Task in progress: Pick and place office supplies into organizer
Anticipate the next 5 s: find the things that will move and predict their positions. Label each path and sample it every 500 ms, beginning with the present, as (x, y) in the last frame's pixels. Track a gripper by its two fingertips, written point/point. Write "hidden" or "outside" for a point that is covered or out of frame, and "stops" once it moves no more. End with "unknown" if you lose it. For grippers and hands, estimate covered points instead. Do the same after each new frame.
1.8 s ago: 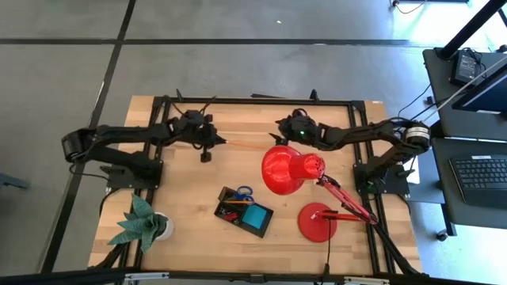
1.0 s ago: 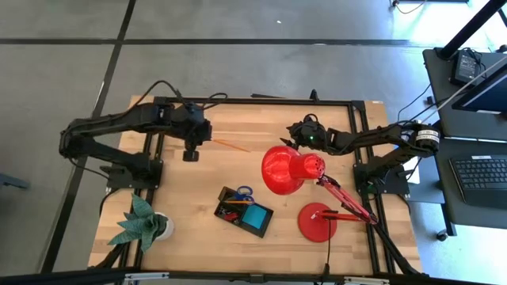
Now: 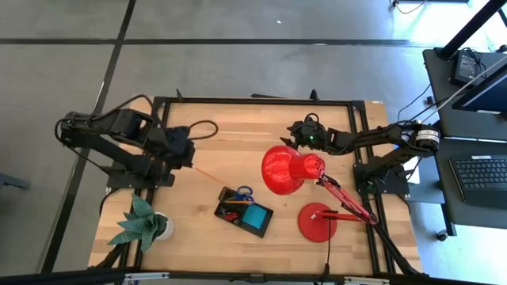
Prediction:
orange pencil: (209, 176) (215, 186) (221, 193) (226, 195) (229, 196) stops
black desk organizer with supplies: (243, 212) (243, 212) (243, 212) (243, 212) (243, 212) (250, 217) stops
robot's left gripper: (191, 165)/(191, 166) (198, 177)/(198, 177) (205, 181)/(205, 181) (215, 184)/(215, 185) (222, 187)/(222, 187) (223, 191)/(223, 191) (222, 189)/(222, 190) (223, 186)/(220, 192) (222, 163)/(219, 170) (223, 152)/(221, 158) (224, 154)/(222, 159)

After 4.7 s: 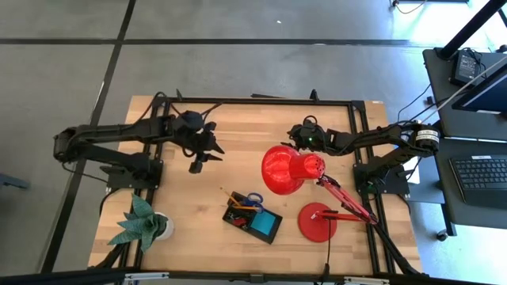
robot's left gripper: (224, 154)/(222, 159) (219, 148)/(218, 152) (205, 137)/(205, 141) (197, 126)/(197, 129) (191, 120)/(192, 121) stops
robot's right gripper: (281, 143)/(287, 133) (280, 143)/(284, 132) (298, 135)/(304, 126) (307, 133)/(314, 124) (312, 130)/(319, 121) (318, 128)/(326, 120) (321, 131)/(328, 123) stops

